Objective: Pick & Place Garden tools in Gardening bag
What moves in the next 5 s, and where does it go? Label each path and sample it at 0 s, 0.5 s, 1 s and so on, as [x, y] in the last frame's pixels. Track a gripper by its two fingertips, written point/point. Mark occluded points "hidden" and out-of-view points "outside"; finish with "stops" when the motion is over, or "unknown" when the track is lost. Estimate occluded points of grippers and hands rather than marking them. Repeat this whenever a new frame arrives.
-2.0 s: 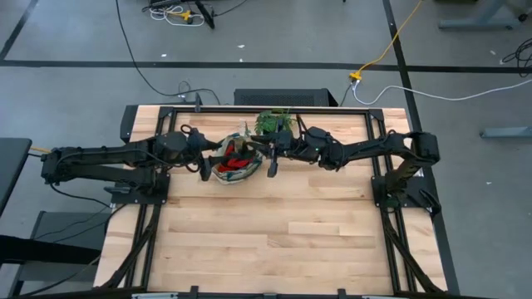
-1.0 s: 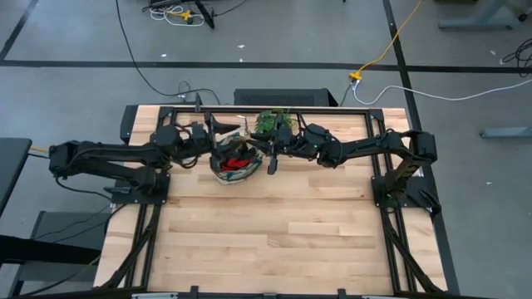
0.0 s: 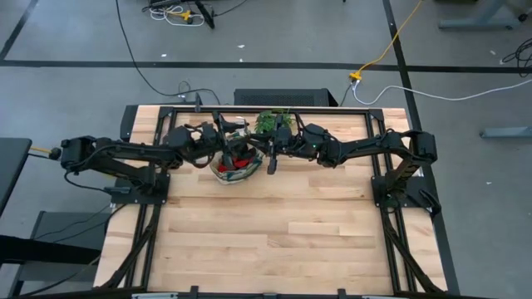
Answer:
hand rake with wooden handle: [245, 130] [245, 130] [242, 128] [233, 127] [228, 137] [224, 148] [221, 155] [221, 156] [220, 157] [228, 160] [234, 162]
robot's left gripper: [249, 124]/[252, 136] [251, 130]/[252, 134] [250, 129]/[251, 133] [237, 125]/[238, 129] [228, 134]/[230, 138] [229, 149]/[230, 153] [226, 155]/[227, 158] [225, 156]/[226, 160] [226, 157]/[227, 162] [225, 156]/[227, 162] [224, 153]/[228, 162]

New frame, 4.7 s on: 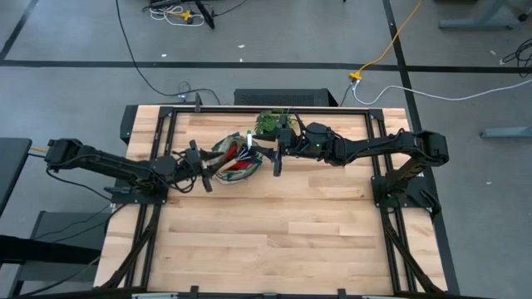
robot's left gripper: [224, 154]/[227, 161] [224, 152]/[227, 161] [225, 154]/[228, 163] [225, 154]/[228, 163] [225, 154]/[228, 163] [225, 154]/[228, 163] [225, 154]/[228, 164] [217, 161]/[220, 171] [203, 163]/[204, 172] [202, 164]/[205, 172] [204, 169]/[205, 178]
robot's right gripper: [251, 147]/[253, 137] [252, 149]/[254, 140] [252, 153]/[255, 144] [244, 158]/[246, 150] [246, 149]/[250, 141] [252, 151]/[256, 142] [256, 167]/[258, 158] [272, 175]/[274, 166] [310, 173]/[312, 165] [316, 173]/[317, 165] [316, 173]/[318, 165]

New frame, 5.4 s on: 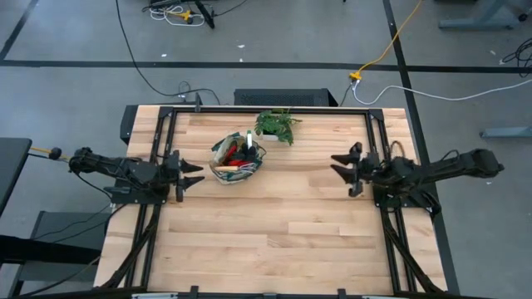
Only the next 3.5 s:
robot's right gripper: [330, 165]/[330, 157] [366, 150]/[364, 142] [382, 143]/[379, 135] stops

